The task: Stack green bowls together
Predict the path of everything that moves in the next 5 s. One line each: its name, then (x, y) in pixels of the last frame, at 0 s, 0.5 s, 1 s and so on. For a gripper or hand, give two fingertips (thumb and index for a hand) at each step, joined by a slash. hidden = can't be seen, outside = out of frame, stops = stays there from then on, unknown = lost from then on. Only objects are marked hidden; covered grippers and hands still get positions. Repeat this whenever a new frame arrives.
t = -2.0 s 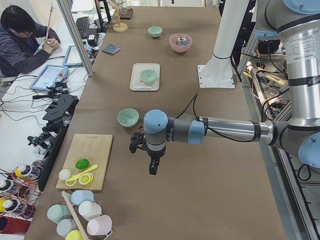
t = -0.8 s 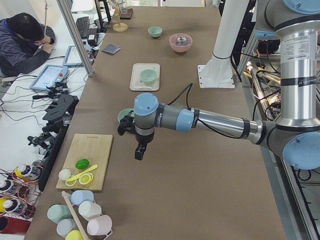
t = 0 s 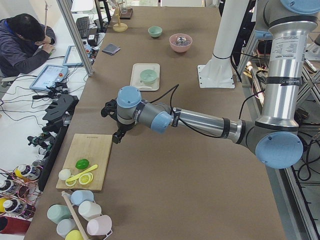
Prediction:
green bowl: hidden (128, 118) (128, 118) (128, 118) (128, 118) (128, 118) (129, 113) (134, 99) (144, 81) (147, 74) (148, 74)
robot's left gripper: (119, 141)/(130, 128) (124, 128)/(134, 118) (125, 127)/(132, 117) (125, 128)/(131, 119) (125, 127)/(128, 123) (124, 128)/(126, 126) (124, 124)/(125, 123) (127, 104)/(127, 104) (139, 84)/(139, 83) (142, 77)/(142, 77) (144, 78)/(144, 78)
robot's right gripper: (159, 3)/outside (158, 13)/(157, 8) (156, 17)/(155, 12) (155, 19)/(154, 14) stops

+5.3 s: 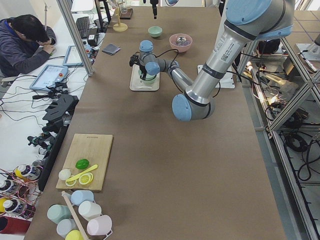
robot's left gripper: (144, 80)/(144, 79) (144, 81)/(144, 81) (146, 81)/(146, 81) (147, 81)/(147, 81) (146, 82)/(147, 79) (145, 82)/(149, 73) (136, 96)/(143, 86) (132, 135)/(140, 122) (134, 143)/(141, 130) stops
robot's right gripper: (155, 19)/(153, 14) (155, 19)/(153, 14) (155, 20)/(154, 14) (155, 20)/(154, 15) (155, 20)/(154, 15) (155, 20)/(154, 15) (156, 20)/(155, 15) (156, 21)/(155, 16) (153, 25)/(153, 21) (153, 28)/(153, 24) (154, 29)/(154, 26)

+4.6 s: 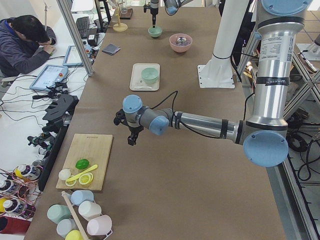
green bowl: (155, 32) (155, 32) (155, 32) (155, 32) (152, 34) (147, 38) (142, 42) (145, 53) (147, 63) (150, 71) (150, 71)
robot's left gripper: (134, 143)/(141, 130) (134, 143)/(141, 130) (134, 143)/(141, 130) (134, 143)/(141, 130) (134, 143)/(141, 130) (135, 145)/(142, 132) (136, 145)/(143, 132) (136, 146)/(143, 133) (139, 156)/(143, 141) (140, 161)/(144, 145) (140, 161)/(144, 146)
robot's right gripper: (153, 28)/(153, 24) (154, 29)/(154, 26) (154, 30)/(154, 28) (154, 29)/(154, 28) (153, 29)/(153, 29) (146, 30)/(146, 30) (142, 39)/(142, 39) (145, 49)/(145, 49) (149, 59)/(149, 59) (151, 66)/(151, 66) (152, 67)/(152, 67)

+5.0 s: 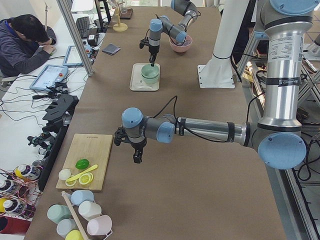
human hand on the right: (45, 38)/(42, 43) (43, 37)/(40, 41) (42, 36)/(38, 40) stops
robot's left gripper: (140, 161)/(144, 146) (140, 161)/(144, 145) (140, 161)/(144, 145) (140, 161)/(144, 145) (138, 163)/(141, 147) (138, 171)/(141, 154) (141, 173)/(145, 155) (142, 174)/(146, 156) (143, 174)/(146, 156) (144, 175)/(148, 157) (144, 180)/(148, 162)
robot's right gripper: (152, 67)/(152, 67) (151, 68)/(151, 68) (151, 69)/(151, 69) (150, 69)/(151, 68) (148, 66)/(151, 61) (148, 53)/(149, 48) (148, 39)/(148, 33) (152, 20)/(150, 14) (159, 4)/outside (166, 1)/outside (166, 1)/outside

